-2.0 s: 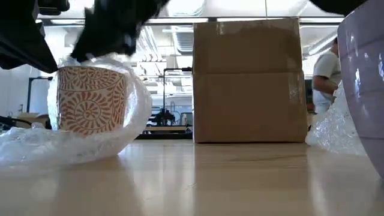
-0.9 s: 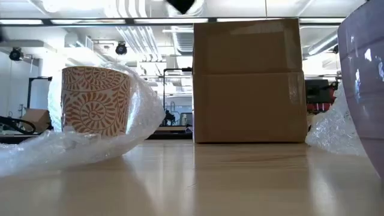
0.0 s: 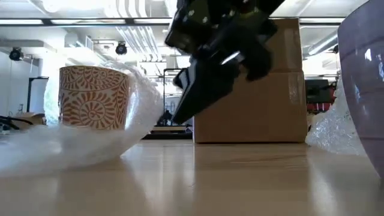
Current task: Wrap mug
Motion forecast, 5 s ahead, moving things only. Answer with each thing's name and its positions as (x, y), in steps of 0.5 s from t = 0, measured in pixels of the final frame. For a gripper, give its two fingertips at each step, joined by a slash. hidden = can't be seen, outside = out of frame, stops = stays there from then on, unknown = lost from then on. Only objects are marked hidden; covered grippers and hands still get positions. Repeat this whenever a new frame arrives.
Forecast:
orange patterned mug: (94, 110) (94, 110) (93, 110) (91, 110) (83, 110) (82, 110) (87, 110) (93, 111) (97, 111) stops
clear bubble wrap sheet: (83, 122) (83, 122) (83, 123) (82, 122) (81, 115) (82, 93) (84, 92) (87, 91) (89, 90) (89, 91) (88, 101)
left gripper: outside outside outside outside outside (70, 40)/(61, 46) (73, 43)/(64, 48) (76, 46)/(67, 50) (79, 49)/(71, 52) (82, 50)/(76, 53) outside
right gripper: (175, 122)/(175, 82) (167, 118)/(163, 107) (166, 120)/(162, 110) (164, 120)/(159, 113) (150, 116)/(146, 111) (137, 98)/(133, 92) (150, 75)/(146, 69) (162, 52)/(158, 47) (159, 35)/(156, 30) (94, 44)/(92, 39) (102, 46)/(99, 40)

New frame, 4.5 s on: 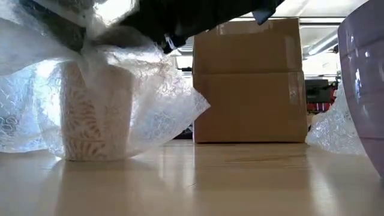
orange patterned mug: (97, 111) (97, 111) (98, 112) (98, 112) (98, 112) (98, 112) (98, 112) (85, 109) (89, 122) (93, 124) (106, 120)
clear bubble wrap sheet: (89, 91) (88, 101) (87, 110) (90, 127) (94, 145) (95, 146) (88, 116) (72, 80) (74, 88) (71, 92) (73, 94)
left gripper: (82, 50)/(76, 53) outside outside outside outside outside outside (106, 23)/(98, 26) (102, 57)/(92, 61) (89, 76)/(79, 80) (76, 95)/(66, 97)
right gripper: (94, 44)/(92, 39) (102, 46)/(99, 40) (111, 48)/(107, 41) (117, 56)/(113, 49) (121, 64)/(117, 58) (123, 60)/(118, 54) (128, 61)/(124, 56) (129, 87)/(125, 80) (137, 83)/(133, 76) (134, 91)/(130, 84) (128, 93)/(124, 86)

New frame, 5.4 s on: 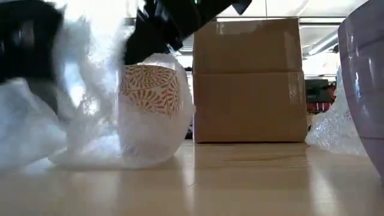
orange patterned mug: (149, 112) (148, 111) (140, 111) (134, 110) (133, 110) (134, 111) (137, 111) (137, 111) (138, 111) (140, 111) (142, 111)
clear bubble wrap sheet: (96, 99) (112, 87) (125, 86) (124, 89) (124, 87) (125, 88) (127, 89) (130, 92) (137, 92) (146, 92) (152, 92)
left gripper: (69, 120)/(61, 122) (102, 44)/(95, 46) (131, 34)/(118, 40) (137, 50)/(121, 56) (135, 39)/(121, 44) (132, 33)/(120, 38) (130, 62)/(116, 70) (129, 42)/(99, 45) (116, 47)/(98, 50) (112, 58)/(106, 61) (122, 64)/(116, 67)
right gripper: (123, 67)/(121, 58) (159, 72)/(155, 63) (183, 66)/(178, 58) (173, 64)/(167, 58) (162, 76)/(157, 70) (159, 76)/(154, 70) (151, 73)/(146, 67) (154, 70)/(148, 64) (155, 70)/(149, 64) (156, 71)/(150, 66) (156, 66)/(149, 61)

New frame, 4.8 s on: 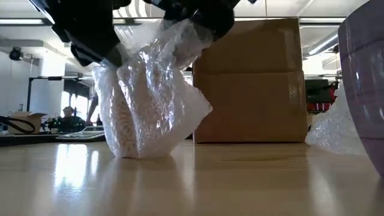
orange patterned mug: (142, 111) (142, 111) (144, 111) (147, 111) (149, 111) (149, 111) (149, 111) (147, 111) (150, 111) (152, 110) (147, 106)
clear bubble wrap sheet: (152, 93) (152, 91) (155, 91) (157, 92) (159, 92) (158, 90) (153, 92) (148, 100) (152, 104) (156, 104) (153, 100)
left gripper: (122, 64)/(116, 67) (123, 64)/(117, 67) (128, 63)/(122, 66) (132, 62)/(126, 65) (137, 61)/(131, 64) (136, 64)/(129, 67) (137, 66)/(130, 70) (137, 39)/(129, 41) (139, 46)/(131, 49) (139, 63)/(131, 67) (134, 54)/(127, 57)
right gripper: (158, 72)/(151, 67) (152, 58)/(146, 52) (157, 62)/(151, 56) (161, 66)/(155, 61) (166, 71)/(159, 65) (201, 68)/(196, 62) (172, 47)/(165, 39) (159, 67)/(152, 60) (156, 65)/(150, 59) (157, 60)/(152, 54) (165, 82)/(159, 76)

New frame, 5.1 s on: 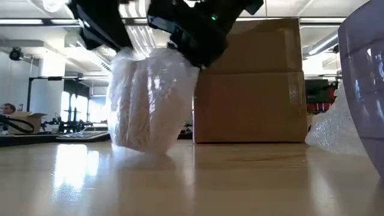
orange patterned mug: (146, 106) (144, 106) (143, 107) (150, 108) (155, 108) (154, 109) (154, 111) (154, 111) (155, 111) (159, 111) (162, 111)
clear bubble wrap sheet: (152, 99) (149, 100) (150, 100) (162, 100) (167, 100) (164, 101) (160, 102) (158, 103) (160, 104) (164, 103) (168, 103)
left gripper: (133, 52)/(126, 55) (138, 56)/(130, 60) (144, 60)/(136, 64) (153, 62)/(145, 65) (152, 60)/(145, 63) (146, 55)/(139, 58) (140, 50)/(134, 52) (130, 50)/(124, 52) (141, 62)/(135, 65) (146, 63)/(139, 67) (137, 55)/(131, 58)
right gripper: (167, 87)/(161, 80) (165, 87)/(159, 80) (166, 86)/(160, 79) (176, 84)/(170, 78) (176, 81)/(170, 75) (167, 74)/(161, 69) (158, 66)/(151, 62) (164, 77)/(156, 73) (167, 85)/(160, 80) (163, 78)/(156, 74) (153, 66)/(147, 62)

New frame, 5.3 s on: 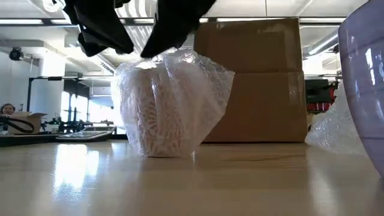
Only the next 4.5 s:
left gripper: (132, 50)/(126, 53) (133, 50)/(127, 52) (132, 52)/(126, 55) (128, 66)/(122, 68) (123, 79)/(118, 82) (131, 80)/(125, 83) (142, 77)/(135, 81) (152, 74)/(145, 79) (136, 82)/(131, 86) (131, 84)/(127, 88)
right gripper: (147, 58)/(141, 55) (152, 65)/(147, 61) (158, 73)/(152, 67) (164, 83)/(158, 77) (170, 92)/(163, 87) (169, 94)/(162, 88) (166, 93)/(159, 87) (163, 92)/(157, 86) (166, 86)/(159, 80) (165, 88)/(159, 82)

